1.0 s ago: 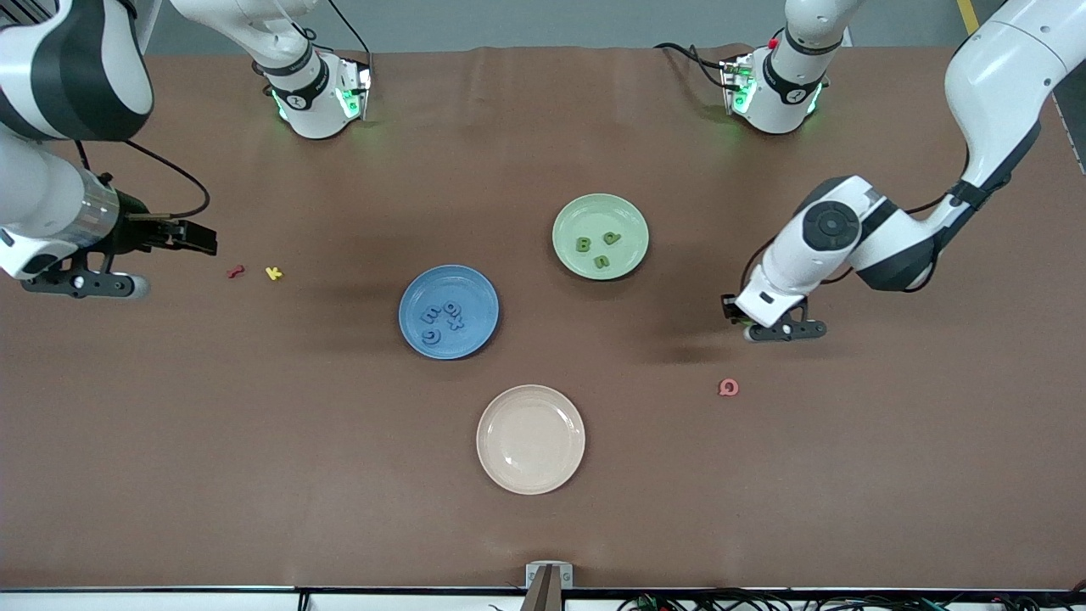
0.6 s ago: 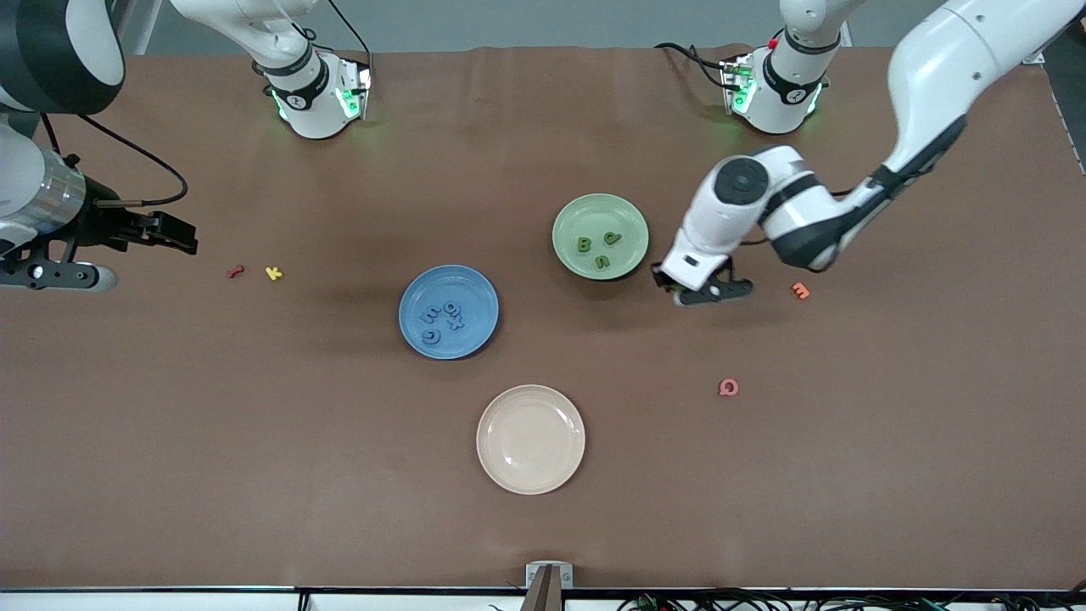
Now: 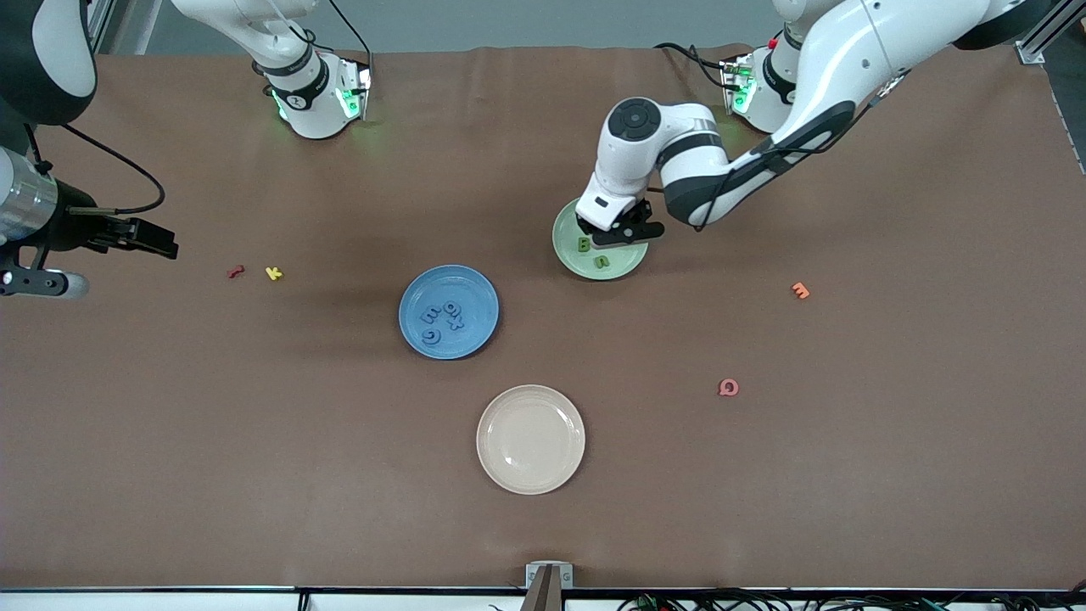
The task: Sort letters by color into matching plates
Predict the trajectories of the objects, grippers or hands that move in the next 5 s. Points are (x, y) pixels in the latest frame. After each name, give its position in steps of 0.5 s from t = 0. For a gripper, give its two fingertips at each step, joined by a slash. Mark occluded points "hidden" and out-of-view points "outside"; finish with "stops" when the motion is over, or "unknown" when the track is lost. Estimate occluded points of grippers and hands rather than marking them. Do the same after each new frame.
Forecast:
robot's left gripper: (598, 238)/(618, 235) (585, 227)/(605, 224) (572, 223)/(604, 219) (572, 243)/(614, 235) (611, 263)/(655, 258) (666, 273)/(712, 272) (759, 296)/(807, 296) (845, 299)/(895, 295) (926, 268)/(984, 264) (984, 258)/(1054, 254) (963, 267)/(1033, 268)
robot's right gripper: (111, 247)/(175, 252) (83, 232)/(151, 238) (64, 229)/(132, 237) (80, 232)/(145, 240) (66, 195)/(133, 202) (56, 165)/(124, 171) (59, 164)/(126, 169) (51, 179)/(120, 181) stops

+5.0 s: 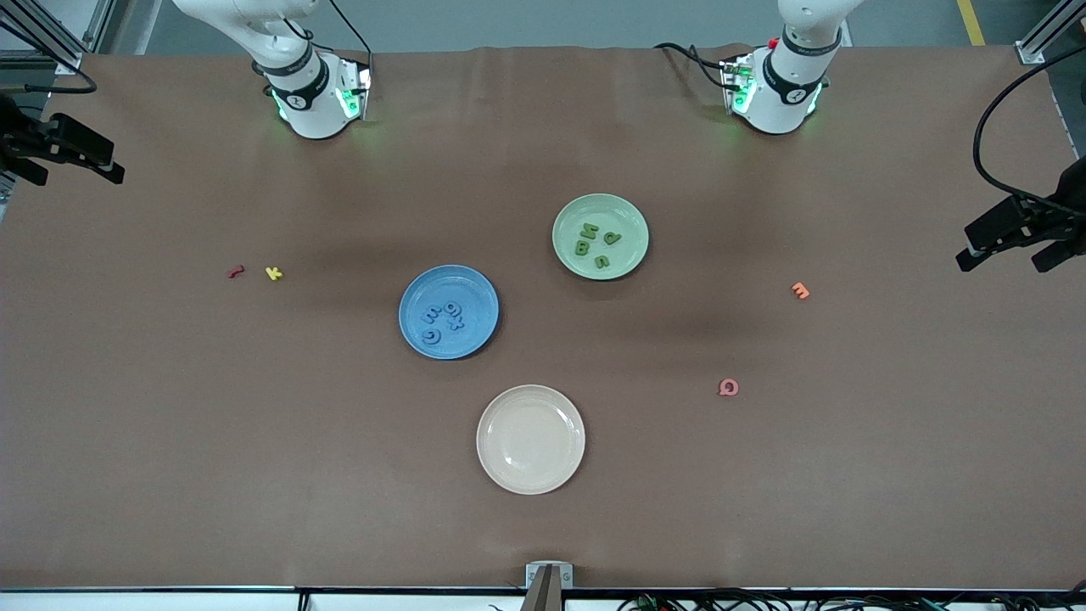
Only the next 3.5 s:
robot's left gripper: (963, 267)/(1033, 268) (960, 265)/(1030, 265) (960, 255)/(1031, 254) (959, 241)/(1029, 240) (955, 240)/(1024, 239) (947, 238)/(1017, 239) (933, 237)/(1004, 239) (935, 238)/(1005, 238)

